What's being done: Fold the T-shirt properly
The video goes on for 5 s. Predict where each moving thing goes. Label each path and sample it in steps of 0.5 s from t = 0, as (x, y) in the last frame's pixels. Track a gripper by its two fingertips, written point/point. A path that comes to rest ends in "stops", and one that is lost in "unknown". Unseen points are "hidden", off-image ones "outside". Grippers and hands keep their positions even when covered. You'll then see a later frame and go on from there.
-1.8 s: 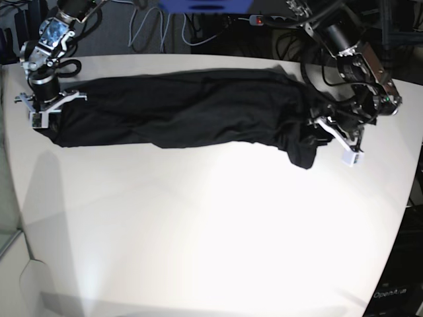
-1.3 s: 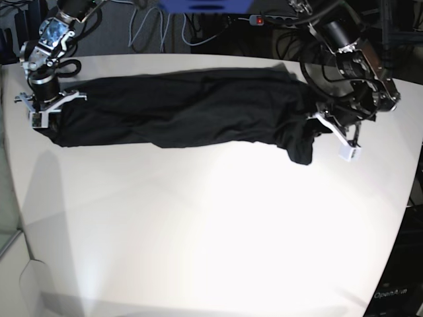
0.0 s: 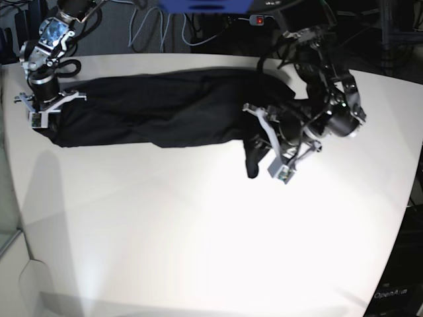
black T-shirt: (169, 109) (158, 109) (147, 109) (137, 109) stops
robot's left gripper: (256, 138)/(252, 136) (182, 125)/(179, 123) (182, 137)/(178, 135) (158, 124)/(154, 123) (143, 132)/(139, 131) (145, 139)/(140, 137) (138, 125)/(134, 123) (144, 131)/(139, 131) (139, 124)/(135, 123) (130, 117)/(112, 112) (134, 118)/(112, 113)

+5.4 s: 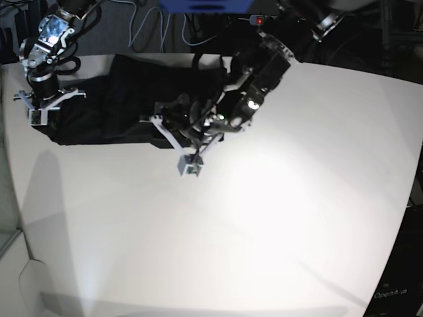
black T-shirt: (137, 107) (137, 107) (140, 112) (142, 115) (144, 115) (147, 116) (150, 117) (153, 117) (157, 118) stops
robot's left gripper: (179, 130)/(157, 127) (183, 117)/(162, 113) (197, 132)/(177, 128) (197, 135)/(177, 131) (199, 133)/(177, 130) (222, 126)/(201, 124) (224, 125)/(203, 123) (234, 124)/(214, 122) (242, 124)/(222, 124) stops
robot's right gripper: (62, 121)/(61, 121) (62, 121)/(61, 121) (61, 121)/(60, 121) (60, 121)/(59, 121) (58, 118)/(57, 118) (57, 122)/(56, 122) (50, 137)/(44, 138) (50, 128)/(30, 128) (64, 112)/(45, 111) (70, 110)/(51, 108) (68, 112)/(50, 111)

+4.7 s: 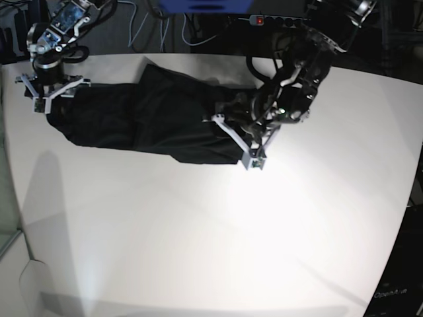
robot's left gripper: (242, 123)/(222, 123) (242, 124)/(222, 123) (235, 144)/(213, 143) (299, 137)/(278, 140) (302, 126)/(282, 130) (303, 128)/(283, 131) (323, 135)/(303, 140) (325, 128)/(306, 134) stops
robot's right gripper: (69, 111)/(51, 109) (58, 129)/(34, 129) (84, 117)/(59, 121) (113, 114)/(88, 122) (140, 108)/(121, 116) (146, 107)/(121, 118) (141, 117)/(120, 126) (155, 112)/(135, 123) (166, 102)/(147, 113) (162, 109)/(154, 114) (152, 123)/(151, 125)

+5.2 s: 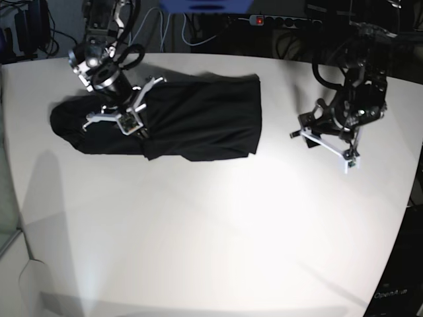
black T-shirt: (163, 120) (161, 124) (160, 126) (159, 127) (159, 128) (159, 129) (159, 129) (159, 129) (159, 129) (160, 130) (164, 130)
robot's left gripper: (325, 130)/(305, 135) (324, 129)/(305, 134) (324, 129)/(305, 134) (324, 127)/(305, 133) (320, 127)/(301, 132) (320, 128)/(301, 133) (308, 137)/(290, 143) (307, 135)/(289, 142) (308, 130)/(289, 137) (308, 130)/(289, 136) (293, 123)/(274, 129)
robot's right gripper: (150, 133)/(148, 134) (146, 150)/(144, 151) (142, 157)/(140, 158) (133, 163)/(131, 164) (138, 156)/(121, 165) (87, 181)/(66, 186) (75, 155)/(56, 157) (61, 153)/(43, 155) (66, 150)/(49, 151) (62, 149)/(60, 149) (71, 160)/(69, 161)

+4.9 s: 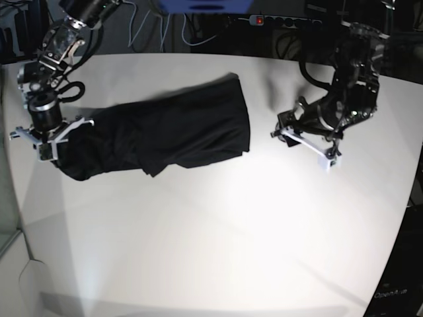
black T-shirt: (161, 130) (174, 128) (183, 127) (190, 125) (194, 125) (200, 126) (205, 126) (209, 124) (210, 124) (209, 124) (206, 123)
robot's left gripper: (299, 127)/(280, 133) (293, 123)/(275, 129) (291, 122)/(273, 128) (279, 118)/(260, 123) (279, 118)/(261, 124) (279, 121)/(262, 127) (286, 119)/(268, 125) (289, 115)/(270, 121) (325, 108)/(308, 118) (342, 107)/(327, 118) (347, 108)/(332, 119)
robot's right gripper: (65, 163)/(63, 164) (105, 160)/(103, 161) (154, 155)/(152, 156) (215, 145)/(213, 147) (230, 145)/(229, 147) (249, 138)/(248, 140) (266, 131)/(265, 133) (267, 126)/(266, 128) (266, 114)/(265, 116) (267, 110)/(263, 118) (280, 96)/(274, 115)

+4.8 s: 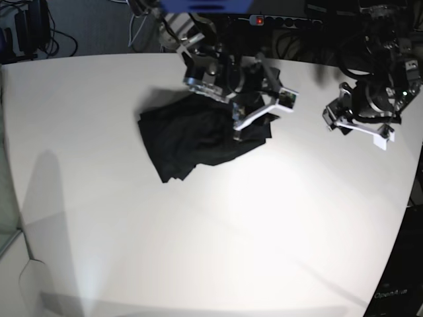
black T-shirt: (207, 124) (205, 123) (204, 123) (204, 123) (205, 122) (207, 122) (218, 121) (233, 121) (232, 122) stops
robot's left gripper: (343, 107)/(328, 119) (346, 107)/(331, 118) (361, 110)/(345, 121) (365, 111)/(349, 121) (365, 111)/(349, 121) (387, 114)/(371, 123) (388, 111)/(372, 119) (390, 106)/(373, 114) (334, 92)/(315, 94) (313, 105)/(294, 107) (296, 119)/(276, 121)
robot's right gripper: (283, 93)/(277, 112) (254, 122)/(245, 140) (234, 125)/(224, 142) (236, 123)/(224, 143) (235, 118)/(225, 135) (228, 136)/(227, 138) (271, 133)/(270, 135) (288, 112)/(287, 114) (280, 111)/(280, 113) (279, 111)/(279, 113) (270, 114)/(270, 116)

